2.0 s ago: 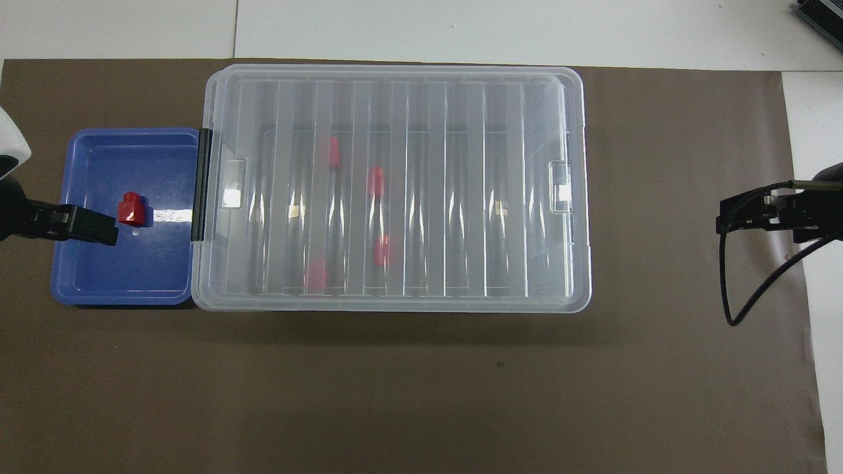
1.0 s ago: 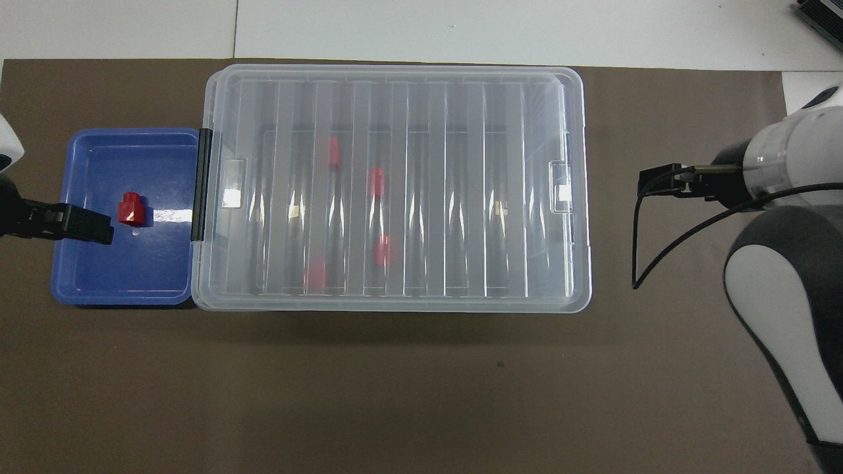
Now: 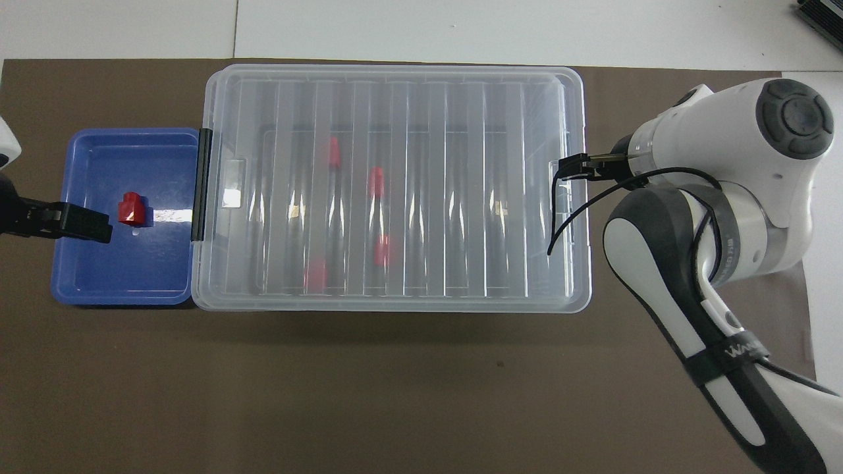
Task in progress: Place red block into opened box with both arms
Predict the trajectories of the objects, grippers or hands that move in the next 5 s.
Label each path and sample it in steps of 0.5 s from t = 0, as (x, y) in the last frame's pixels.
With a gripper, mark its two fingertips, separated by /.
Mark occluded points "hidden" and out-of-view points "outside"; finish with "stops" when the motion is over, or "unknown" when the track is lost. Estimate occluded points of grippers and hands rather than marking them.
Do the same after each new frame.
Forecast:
clear ribbed plastic lid: (394, 188) (415, 187) (437, 187) (451, 188) (468, 188) (479, 188) (490, 188) (498, 188) (510, 189) (519, 190) (527, 190)
red block: (132, 209) (132, 209) (132, 209) (132, 209) (132, 209) (132, 209) (132, 209) (132, 209) (133, 209) (124, 205) (109, 196)
robot's left gripper: (97, 228)/(21, 224) (93, 204)/(23, 204) (102, 199)/(40, 199) (124, 210)/(71, 212) (141, 220)/(92, 224) (149, 221)/(101, 224) (144, 213)/(96, 215) (151, 209)/(104, 211) (148, 208)/(118, 209) (139, 205)/(122, 205) (88, 194)/(68, 195)
robot's right gripper: (620, 175)/(568, 173) (642, 171)/(589, 171) (670, 169)/(614, 172) (693, 173)/(636, 178) (703, 174)/(645, 182) (719, 175)/(660, 183) (728, 175)/(669, 183) (740, 176)/(680, 186) (750, 178)/(689, 189) (762, 182)/(700, 193) (779, 183)/(716, 195)

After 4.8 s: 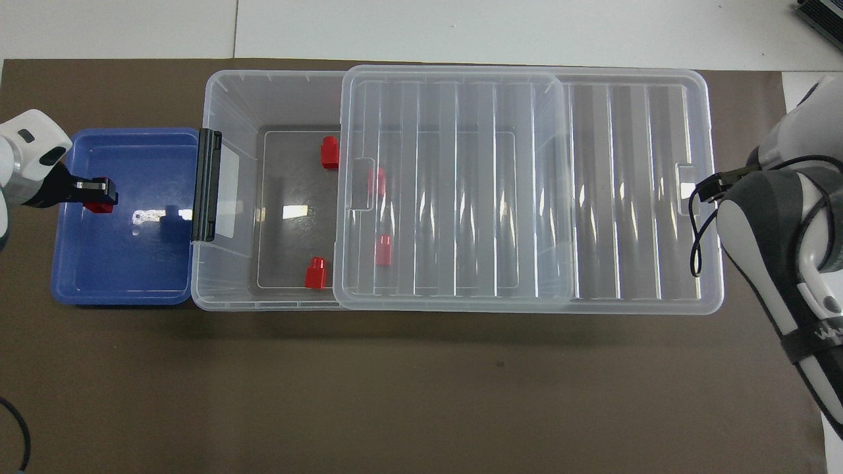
red block: (99, 199) (130, 192) (187, 184) (253, 202) (271, 212) (290, 210) stops
robot's left gripper: (111, 197)/(92, 197) (112, 188)/(90, 192) (207, 168)/(187, 179) (264, 194)/(245, 202) (286, 203)/(268, 209) (298, 202)/(281, 207) (302, 203)/(286, 207) (302, 203)/(285, 207) (310, 194)/(265, 208) (294, 193)/(245, 209) (262, 188)/(210, 211)
robot's right gripper: (774, 183)/(711, 195) (782, 181)/(718, 193) (806, 179)/(737, 185) (816, 215)/(745, 204) (808, 221)/(738, 210) (796, 225)/(726, 216) (798, 225)/(728, 216) (801, 231)/(730, 222) stops

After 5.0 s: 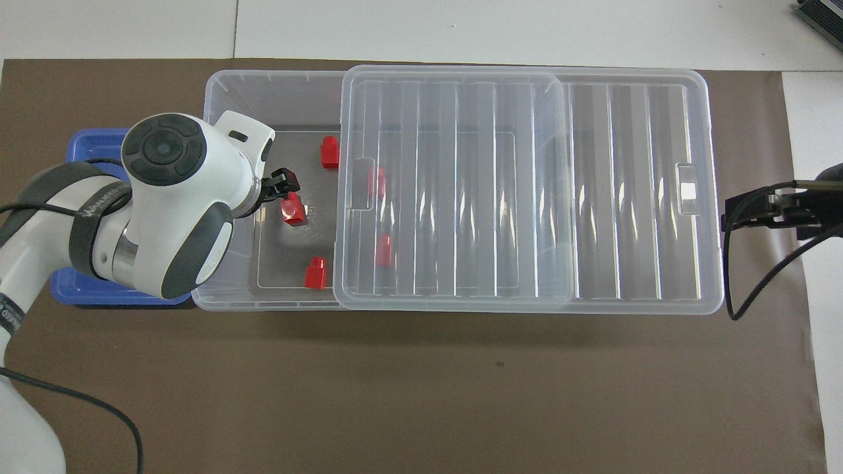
clear ribbed plastic lid: (527, 190) (526, 190) (526, 190) (526, 190) (526, 190) (526, 190) (507, 189) (471, 188) (438, 188) (416, 188) (405, 188)
robot's left gripper: (265, 188)/(213, 211) (196, 175)/(133, 198) (97, 193)/(22, 205) (96, 198)/(20, 205) (96, 199)/(20, 204) (96, 200)/(20, 203) (89, 200)/(13, 203) stops
robot's right gripper: (797, 231)/(726, 223) (797, 231)/(726, 223) (798, 231)/(726, 223) (782, 224)/(731, 222) (761, 192)/(761, 192) (730, 170)/(730, 170) (696, 165)/(695, 165) (654, 162)/(653, 162) (615, 165)/(615, 165) (597, 168)/(596, 168) (590, 169)/(590, 169)

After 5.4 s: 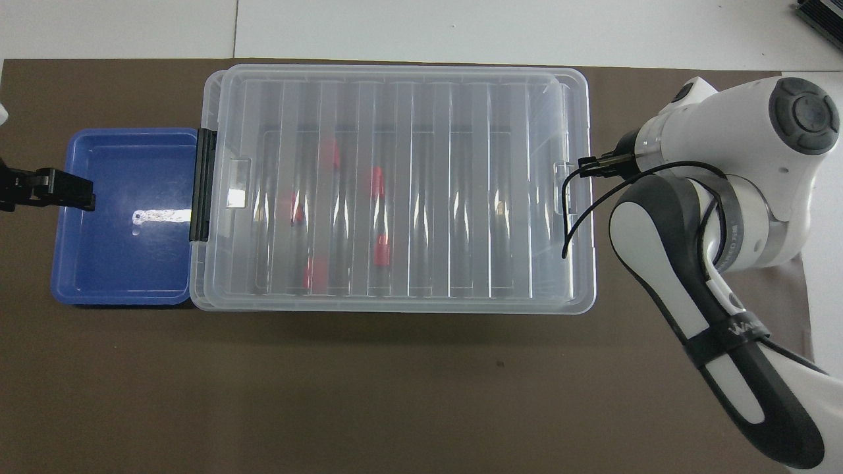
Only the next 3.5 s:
robot's right gripper: (589, 170)/(589, 170) (583, 172)/(582, 172) (622, 178)/(602, 180) (739, 200)/(674, 196) (831, 241)/(757, 231) (827, 239)/(754, 234) (819, 238)/(748, 232) (820, 235)/(747, 229)

